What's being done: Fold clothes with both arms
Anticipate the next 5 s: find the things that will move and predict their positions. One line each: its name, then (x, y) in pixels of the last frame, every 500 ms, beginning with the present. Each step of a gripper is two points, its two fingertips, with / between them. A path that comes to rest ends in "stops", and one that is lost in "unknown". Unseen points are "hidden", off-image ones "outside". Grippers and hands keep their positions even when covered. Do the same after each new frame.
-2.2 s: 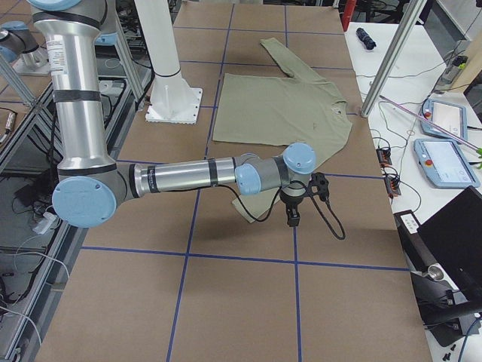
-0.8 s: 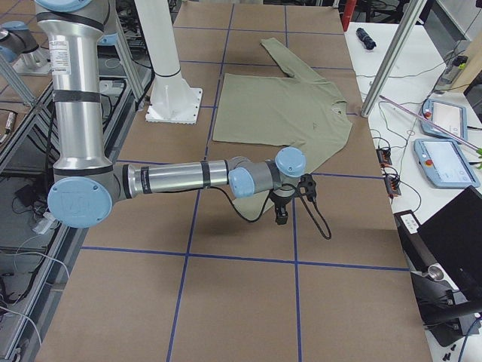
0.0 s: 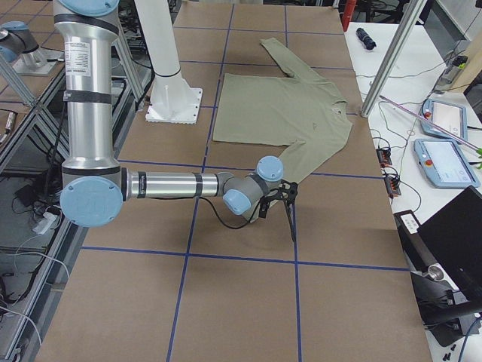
robot's right gripper: (268, 194)/(264, 214) (260, 204)/(252, 222) (256, 211)/(248, 226) (258, 212)/(250, 225) (255, 214)/(251, 223) (252, 209)/(252, 209) (280, 151)/(280, 151) (311, 91)/(311, 91) (304, 65)/(304, 65) (295, 59)/(294, 59) (296, 60)/(296, 61)

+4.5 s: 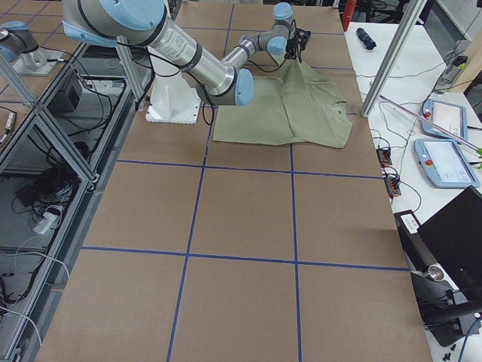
robot's left gripper: (287, 0)/(284, 1) outside/(284, 0) (291, 2)/(288, 3) (288, 16)/(287, 19) (282, 27)/(281, 31) (277, 33)/(276, 37) (274, 37)/(273, 41) stops
robot's right gripper: (294, 59)/(294, 59) (296, 60)/(296, 61) (301, 46)/(296, 59) (314, 45)/(307, 62) (317, 56)/(309, 74) (315, 58)/(308, 76) (315, 63)/(308, 82) (317, 83)/(310, 102) (317, 86)/(311, 106) (316, 87)/(310, 107) (318, 92)/(311, 112)

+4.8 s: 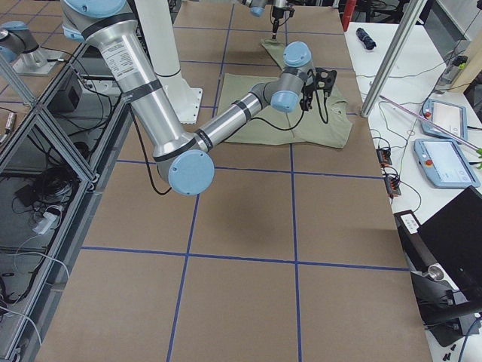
robot's left gripper: (273, 40)/(273, 40) (281, 36)/(281, 36) (295, 49)/(296, 49) (314, 85)/(314, 85) (309, 111)/(309, 111) (305, 121)/(305, 121) (302, 124)/(303, 124) (300, 123)/(303, 124) (296, 108)/(300, 109) (283, 83)/(286, 81) (280, 77)/(282, 74)
robot's right gripper: (317, 88)/(310, 108) (320, 103)/(313, 124) (324, 139)/(319, 161) (323, 155)/(317, 177) (321, 160)/(315, 183) (320, 160)/(314, 183) (320, 159)/(314, 182) (321, 152)/(315, 175) (300, 137)/(293, 157) (259, 120)/(248, 136) (235, 120)/(223, 132)

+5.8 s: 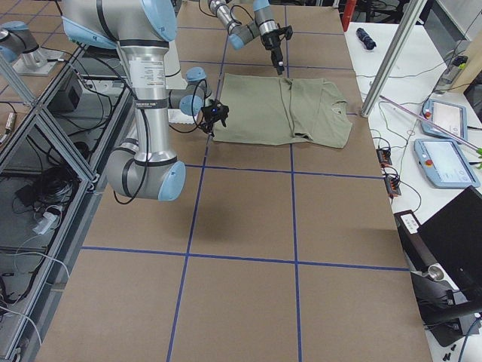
robot's left gripper: (281, 76)/(282, 72) (281, 75)/(283, 71) (281, 75)/(283, 71) (281, 75)/(283, 71) (278, 73)/(279, 70) (258, 71)/(260, 72) (237, 66)/(240, 70) (226, 73)/(229, 77) (225, 75)/(228, 78) (226, 77)/(227, 77) (219, 73)/(219, 74)
robot's right gripper: (224, 128)/(214, 137) (222, 134)/(212, 142) (219, 137)/(212, 143) (216, 140)/(215, 141) (215, 136)/(215, 136) (213, 131)/(212, 132) (213, 130)/(212, 131) (213, 131)/(212, 131) (213, 131)/(213, 132) (214, 131)/(214, 132) (212, 128)/(211, 128)

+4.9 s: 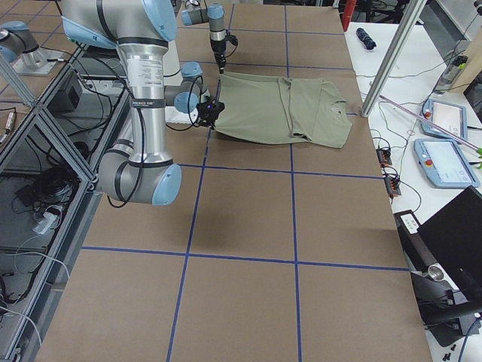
olive green long-sleeve shirt: (280, 109) (272, 109) (264, 109) (272, 110) (279, 111) (283, 111) (288, 112) stops
robot's left gripper: (221, 74)/(221, 74) (202, 64)/(203, 64) (206, 55)/(206, 55) (233, 58)/(233, 59) (275, 61)/(275, 61) (298, 66)/(298, 67) (302, 71)/(303, 71) stops
robot's right gripper: (213, 129)/(213, 129) (194, 123)/(194, 123) (202, 116)/(202, 117) (236, 122)/(236, 123) (284, 131)/(284, 131) (310, 137)/(310, 137) (314, 138)/(314, 139) (316, 136)/(314, 139) (307, 129)/(300, 141) (282, 131)/(272, 144) (268, 134)/(256, 146)

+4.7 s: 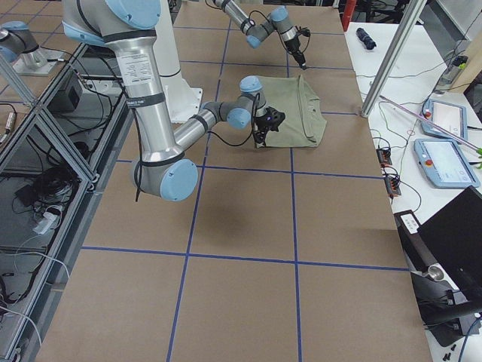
olive green long-sleeve shirt: (288, 112) (288, 112) (288, 112) (282, 113) (272, 116) (259, 119) (241, 123) (225, 127) stops
robot's left gripper: (302, 69)/(305, 70) (302, 68)/(305, 70) (303, 68)/(305, 70) (303, 68)/(305, 69) (303, 66)/(306, 67) (290, 60)/(292, 60) (278, 55)/(281, 54) (260, 65)/(263, 65) (244, 78)/(247, 80) (240, 83)/(243, 86) (238, 86)/(240, 88)
robot's right gripper: (276, 132)/(265, 145) (267, 136)/(256, 147) (263, 144)/(259, 149) (261, 144)/(261, 144) (243, 134)/(243, 134) (206, 118)/(206, 119) (177, 115)/(176, 115) (185, 112)/(177, 119) (227, 92)/(214, 105) (242, 94)/(229, 107) (245, 95)/(233, 108)

